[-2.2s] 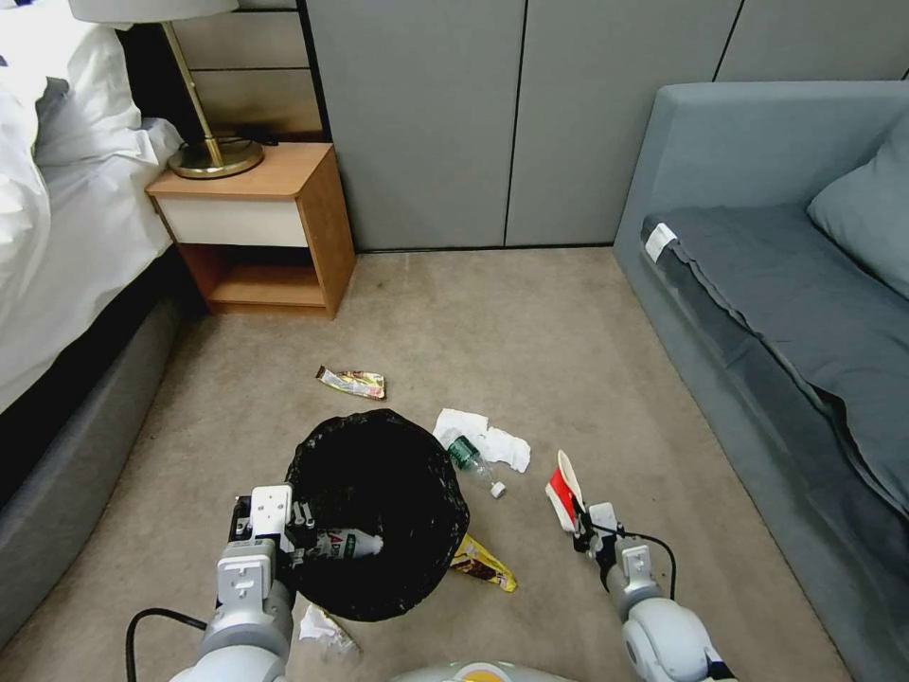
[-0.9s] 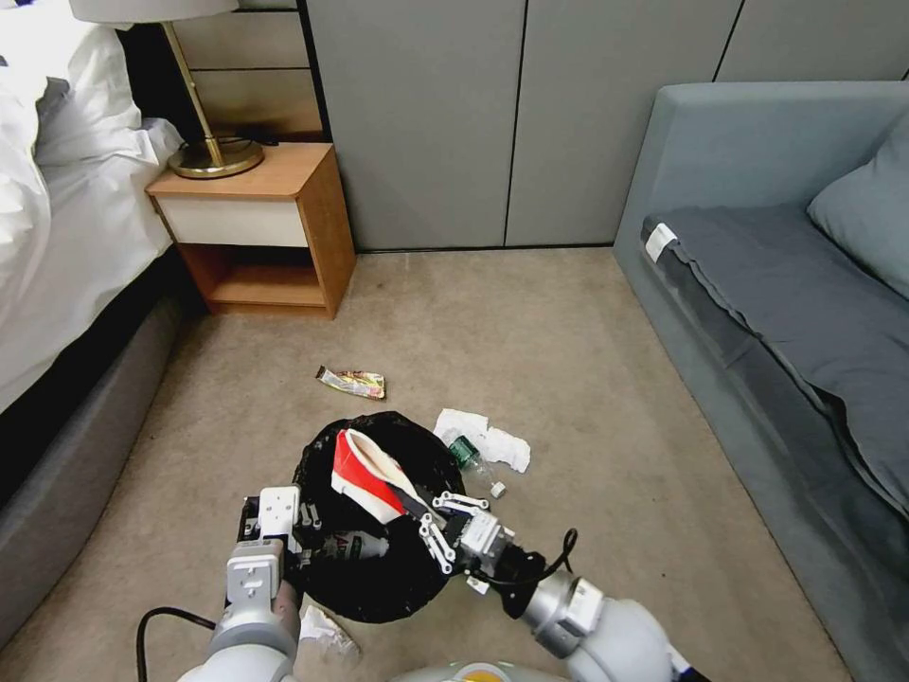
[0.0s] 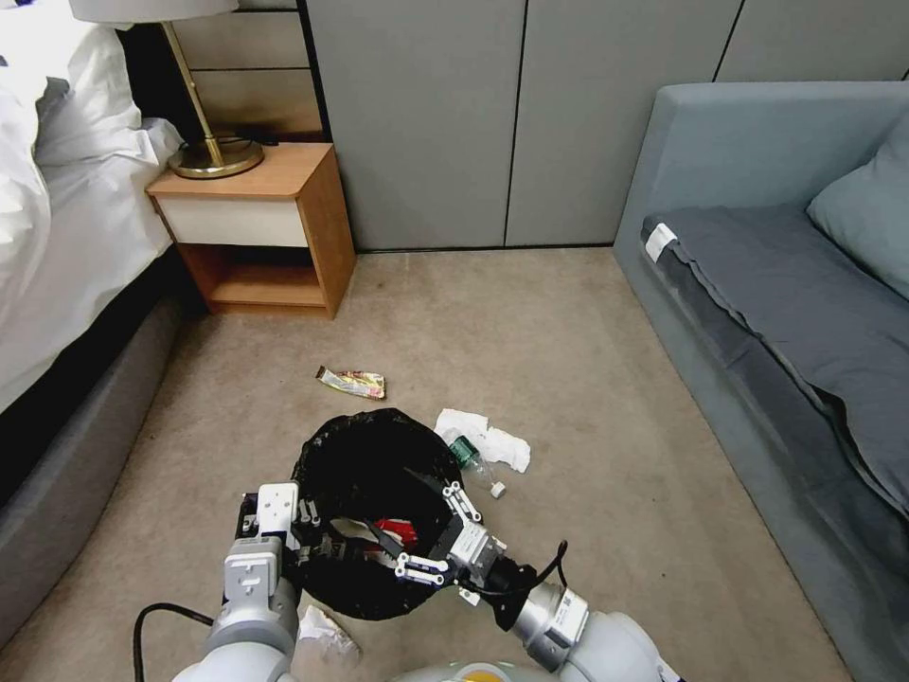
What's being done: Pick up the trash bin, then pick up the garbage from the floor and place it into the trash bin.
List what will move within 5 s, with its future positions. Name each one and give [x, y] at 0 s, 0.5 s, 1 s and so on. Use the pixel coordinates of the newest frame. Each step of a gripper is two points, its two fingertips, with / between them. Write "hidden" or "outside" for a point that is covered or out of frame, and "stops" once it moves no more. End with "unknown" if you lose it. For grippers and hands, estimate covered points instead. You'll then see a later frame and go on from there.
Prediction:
trash bin with black liner: [379, 514] [376, 511] [369, 510] [364, 503] [362, 503] [361, 507] [362, 511] [362, 513] [365, 514] stops
crushed red and white paper cup: [374, 539] [371, 539] [362, 537] [358, 531] [357, 531] [355, 536] [357, 539] [358, 541] [360, 542] stops
yellow snack wrapper: hidden [473, 560] [473, 560] [473, 560] [473, 560] [473, 560] [471, 558] [468, 555] [462, 549] [461, 517] [493, 424]
robot's left gripper: [299, 478]/[300, 478] [295, 477]/[296, 477] [286, 476]/[287, 476] [279, 472]/[281, 472] [277, 473]/[278, 473] [276, 478]/[277, 478] [278, 483]/[279, 483] [278, 485]/[279, 485] [280, 484]/[282, 484] stops
robot's right gripper: [407, 474]/[370, 524] [444, 400]/[379, 469] [605, 366]/[523, 394] [594, 391]/[520, 416] [527, 456]/[485, 503] [493, 538]/[471, 597] [475, 536]/[454, 591] [464, 538]/[446, 577] [458, 539]/[453, 549] [467, 532]/[466, 532] [505, 452]/[504, 452]

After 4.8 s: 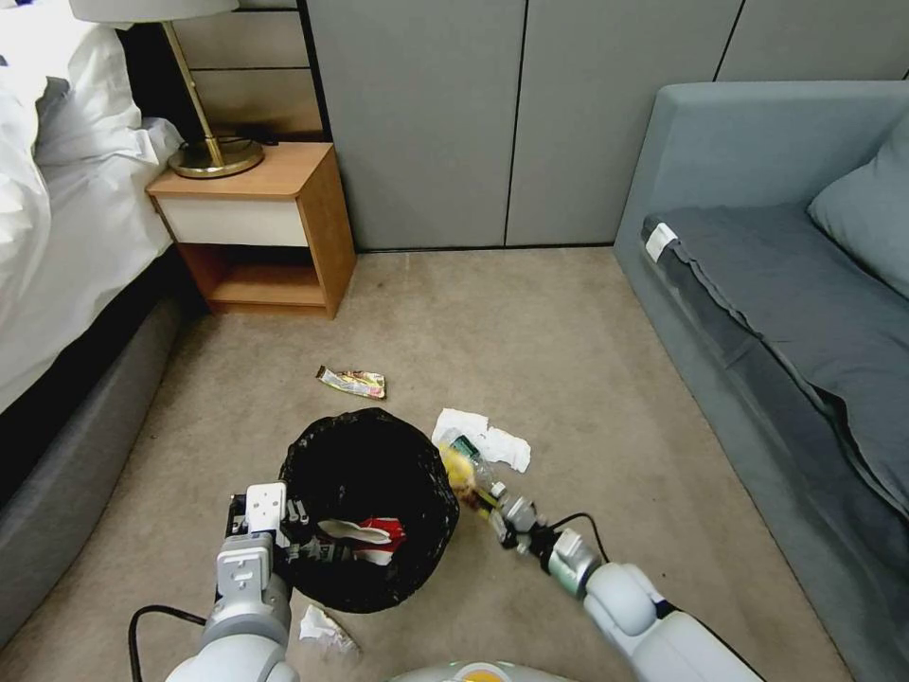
yellow snack wrapper: [463, 477] [537, 344] [413, 391] [361, 446] [369, 493] [386, 498] [384, 497] [380, 496] [382, 497] [381, 503] [381, 507]
robot's right gripper: [476, 493]/[476, 493] [547, 372]/[547, 373] [433, 415]/[432, 415] [374, 471]/[373, 471] [397, 477]/[372, 514] [422, 468]/[377, 541] [523, 337]/[452, 398] [627, 391]/[549, 410] [585, 363]/[522, 386] [507, 427]/[469, 465] [493, 445]/[460, 481]

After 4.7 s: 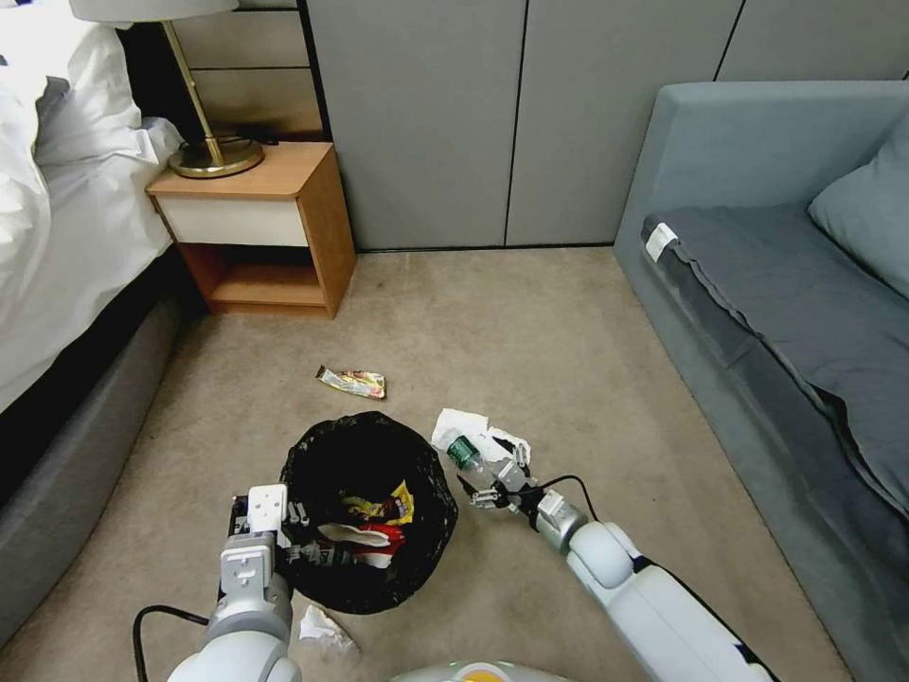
clear plastic bottle with green label: [470, 460] [469, 460] [469, 460] [475, 448] [482, 435] [453, 423] [401, 411] [347, 472] [348, 472] [340, 514] [336, 509]
robot's right gripper: [494, 438]/[459, 476] [495, 442]/[463, 475] [489, 450]/[464, 474] [477, 467]/[469, 474] [484, 457]/[483, 458] [504, 402]/[502, 403] [435, 405]/[434, 406] [360, 490]/[359, 491] [376, 486]/[362, 504] [407, 447]/[365, 502] [551, 340]/[474, 390]

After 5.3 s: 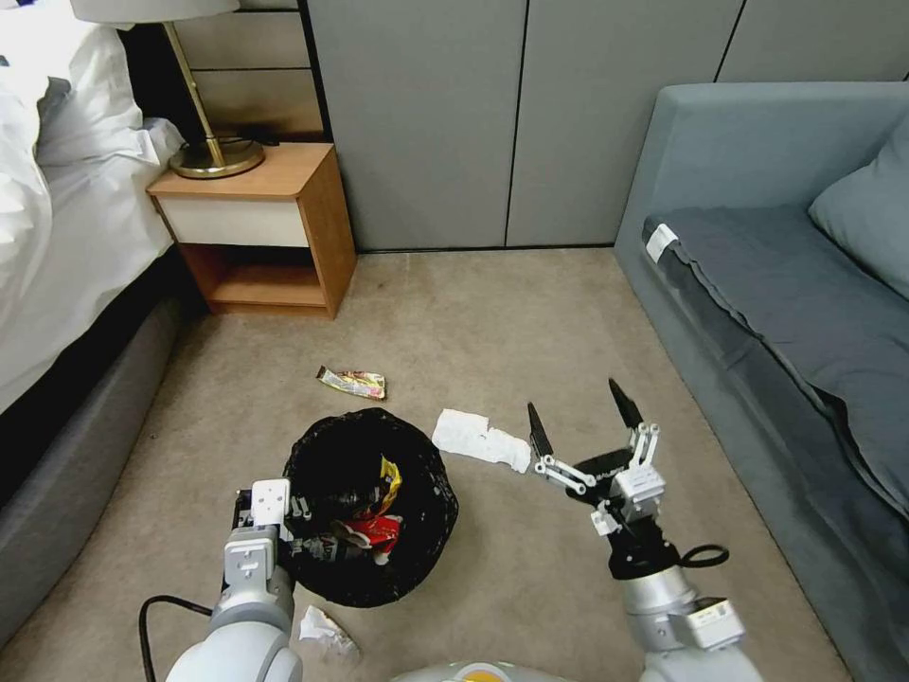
white paper towel: [481, 439] [481, 439] [482, 458] [487, 506] [487, 510] [487, 510] [487, 510] [487, 510] [487, 510] [483, 507] [485, 502]
robot's right gripper: [605, 372]/[527, 399] [598, 411]/[523, 428] [597, 409]/[523, 427] [594, 404]/[519, 423] [598, 390]/[525, 411] [532, 433]/[479, 461] [498, 478]/[457, 507] [502, 494]/[464, 522] [504, 509]/[471, 533] [501, 514]/[487, 523] [494, 517]/[494, 517]

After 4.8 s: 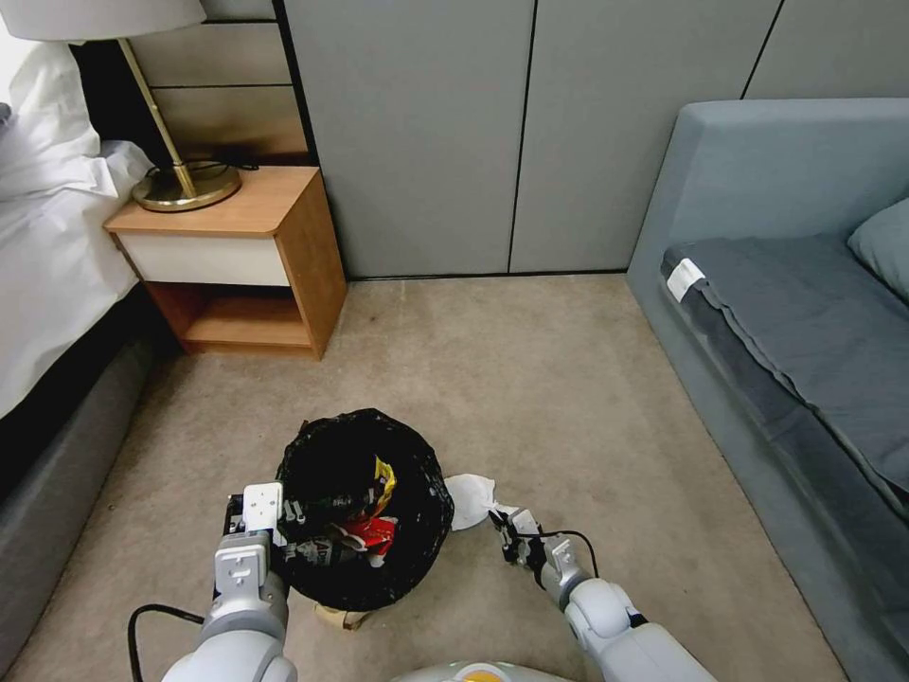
white paper towel: [481, 506] [490, 497] [520, 361] [441, 425] [362, 489] [358, 510] [361, 524] stops
crumpled brown paper bag: [364, 591] [364, 591] [364, 591] [364, 591] [364, 591] [364, 591] [364, 591] [364, 591] [366, 590] [393, 578] [448, 563]
robot's right gripper: [494, 519]/[493, 519] [499, 505]/[499, 505] [521, 370]/[521, 370] [395, 421]/[395, 422] [367, 494]/[367, 494] [380, 484]/[358, 514] [409, 469]/[365, 535] [490, 373]/[429, 429] [565, 414]/[495, 441] [564, 410]/[495, 434] [573, 398]/[503, 420]

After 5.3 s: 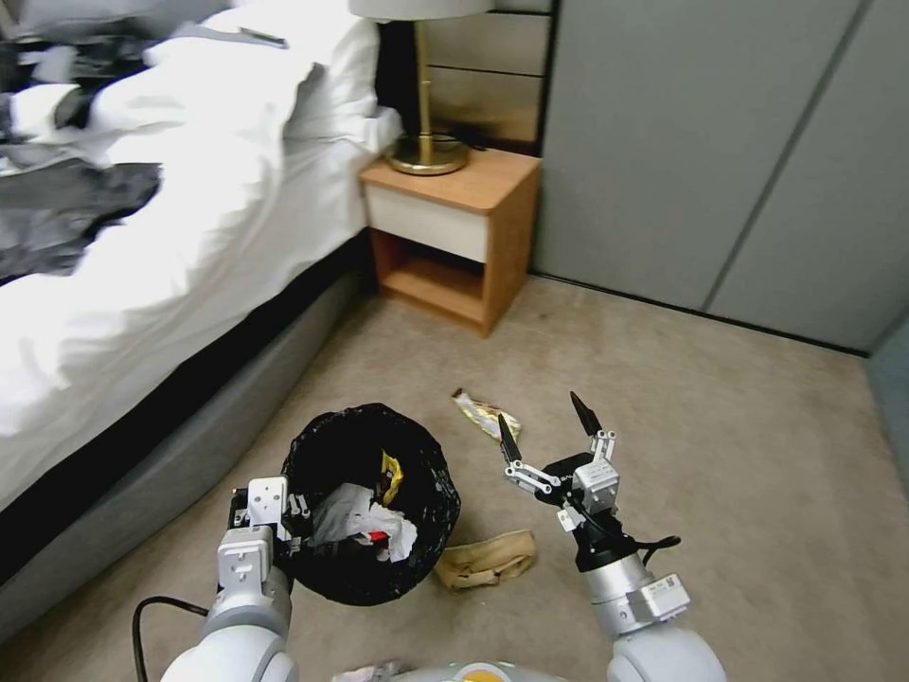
crumpled brown paper bag: [486, 560] [527, 568] [527, 568] [527, 568] [527, 568] [527, 568] [527, 568] [526, 562] [527, 515] [529, 457] [518, 344]
robot's right gripper: [571, 397]/[502, 419] [571, 395]/[501, 417] [579, 390]/[509, 414] [553, 425]/[505, 475] [546, 542]/[528, 609] [554, 559]/[544, 625] [555, 546]/[544, 606] [544, 557]/[538, 584] [544, 563]/[544, 564] [544, 539]/[544, 539] [515, 366]/[515, 367]

